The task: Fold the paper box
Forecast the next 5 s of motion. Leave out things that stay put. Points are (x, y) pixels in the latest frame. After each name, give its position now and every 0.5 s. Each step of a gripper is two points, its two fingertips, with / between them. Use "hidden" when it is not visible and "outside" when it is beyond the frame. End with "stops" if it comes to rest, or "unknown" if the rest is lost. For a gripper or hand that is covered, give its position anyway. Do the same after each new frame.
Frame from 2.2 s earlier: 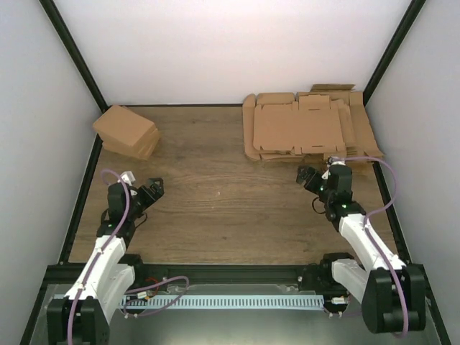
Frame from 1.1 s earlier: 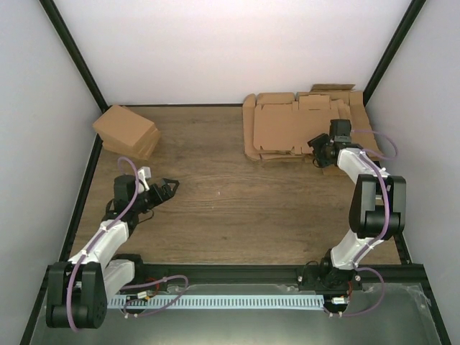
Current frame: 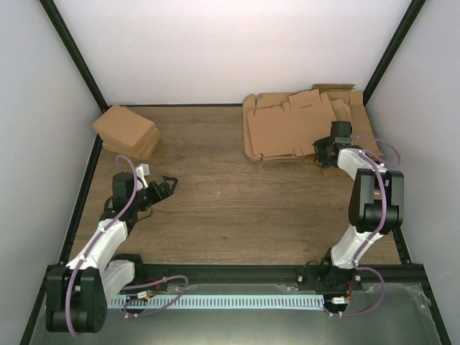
flat brown cardboard box blank: (292, 127) (278, 129) (258, 157) (237, 186) (236, 186) (236, 188) (229, 193) (222, 194) (221, 195) (212, 195) (210, 195)
robot's left gripper: (161, 188)/(177, 179) (161, 177)/(176, 168) (186, 192)/(199, 180) (186, 216)/(198, 200) (189, 214)/(203, 200) (189, 202)/(207, 190) (185, 198)/(193, 194) (179, 193)/(191, 189) (182, 198)/(194, 195) (179, 178)/(192, 174) (159, 156)/(177, 154)
robot's right gripper: (320, 151)/(320, 151) (306, 137)/(306, 137) (275, 187)/(279, 194) (270, 167)/(292, 175) (268, 162)/(288, 166) (264, 177)/(277, 179) (267, 191)/(275, 192) (266, 187)/(275, 187) (259, 192)/(265, 193) (256, 189)/(256, 189) (235, 174)/(236, 174)

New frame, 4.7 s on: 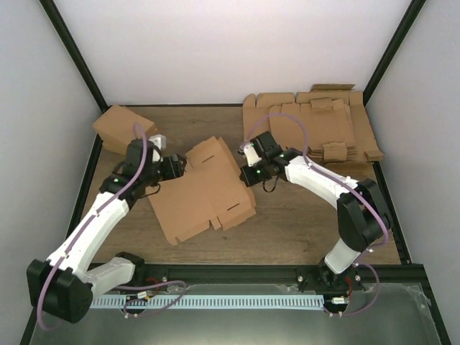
flat brown cardboard box blank: (201, 192) (217, 197) (231, 217) stops
robot's left gripper: (169, 164)/(186, 161) (159, 160)/(178, 157) (159, 162)/(179, 159) (171, 167)/(191, 166) (187, 162)/(205, 162) (200, 165)/(220, 171) (199, 163)/(220, 170) (207, 175)/(225, 181) (210, 173)/(226, 179) (215, 175)/(227, 180) (220, 177)/(230, 182)
robot's right gripper: (241, 178)/(242, 178) (245, 172)/(245, 172) (241, 175)/(241, 175) (226, 173)/(225, 165) (218, 171)/(233, 149) (248, 213)/(256, 213) (250, 224)/(250, 224) (248, 239)/(248, 239) stops

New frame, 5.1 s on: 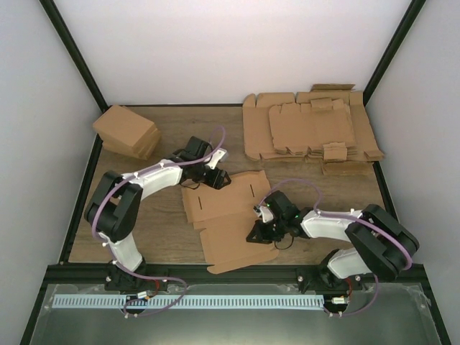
flat brown cardboard box blank: (230, 220) (231, 222) (236, 230) (243, 245) (244, 245) (244, 245) (242, 245) (241, 244) (241, 237) (231, 211) (229, 206)
robot's left gripper: (220, 177)/(230, 182) (220, 178)/(228, 182) (222, 180)/(227, 184) (223, 187)/(225, 188) (227, 197)/(237, 205) (232, 197)/(241, 204) (233, 197)/(238, 202) (232, 197)/(235, 199) (226, 193)/(226, 193) (206, 172)/(206, 173) (204, 162)/(205, 162)
robot's right gripper: (247, 240)/(247, 240) (247, 239)/(247, 239) (247, 235)/(247, 235) (246, 200)/(250, 201) (249, 213)/(252, 214) (259, 245)/(260, 246) (258, 247)/(258, 247) (257, 246)/(257, 246) (254, 227)/(255, 227) (248, 203)/(249, 204) (229, 166)/(234, 171)

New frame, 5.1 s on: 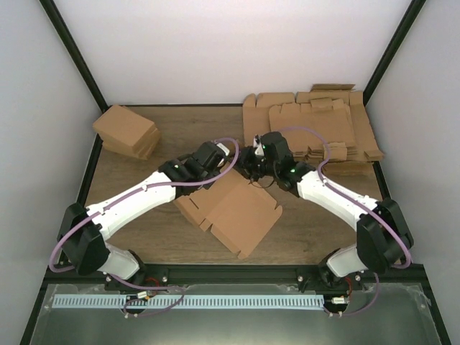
flat brown cardboard box blank: (229, 206) (231, 207) (233, 207) (233, 203) (234, 201) (237, 204) (240, 209) (245, 216) (247, 215) stops
robot's left gripper: (205, 164)/(206, 164) (210, 166)/(210, 166) (211, 165)/(212, 166) (211, 163)/(225, 176) (198, 162)/(217, 170) (210, 183)/(221, 186) (218, 191)/(226, 193) (221, 193)/(226, 194) (222, 187)/(231, 190) (219, 188)/(230, 192) (223, 192)/(230, 195)
robot's right gripper: (227, 157)/(232, 164) (224, 142)/(230, 152) (226, 148)/(231, 156) (226, 151)/(226, 152) (227, 162)/(228, 162) (229, 167)/(229, 167) (233, 171)/(233, 171) (234, 174)/(235, 174) stops

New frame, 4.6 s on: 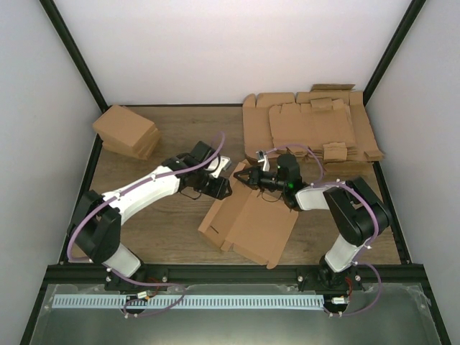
flat brown cardboard box blank: (249, 216) (249, 219) (248, 221) (246, 221) (244, 221) (242, 219) (244, 217) (241, 214) (238, 213) stops
robot's left gripper: (221, 189)/(231, 193) (222, 190)/(229, 193) (221, 187)/(228, 190) (203, 186)/(215, 188) (211, 198)/(222, 198) (216, 198)/(225, 198) (228, 196)/(238, 200) (226, 197)/(240, 202) (227, 196)/(239, 200) (225, 192)/(236, 195) (224, 191)/(232, 194)
robot's right gripper: (235, 175)/(235, 175) (235, 174)/(237, 176) (244, 181)/(249, 183) (261, 221)/(268, 225) (263, 229)/(266, 230) (262, 228)/(265, 229) (255, 224)/(257, 225) (243, 216)/(244, 217) (240, 214)/(241, 215) stops

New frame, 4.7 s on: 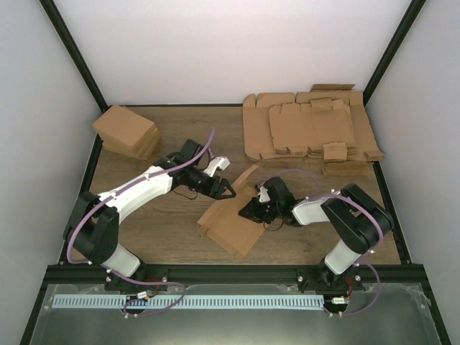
flat brown cardboard box blank: (235, 213) (236, 212) (237, 211) (245, 214) (251, 222) (242, 219) (233, 211) (231, 208) (232, 209) stops
robot's left gripper: (225, 192)/(235, 195) (223, 190)/(232, 194) (222, 190)/(231, 194) (219, 194)/(227, 198) (219, 196)/(224, 198) (213, 188)/(213, 188) (215, 175)/(216, 175) (217, 171)/(217, 172) (218, 174)/(218, 174) (220, 177)/(220, 177) (220, 178)/(221, 178)
robot's right gripper: (239, 214)/(241, 214) (239, 213)/(241, 214) (243, 210)/(246, 211) (250, 187)/(254, 188) (258, 191)/(262, 192) (264, 217)/(268, 218) (264, 173)/(266, 174) (254, 145)/(254, 145) (248, 167)/(248, 167) (247, 169)/(247, 170) (248, 173)/(252, 172)

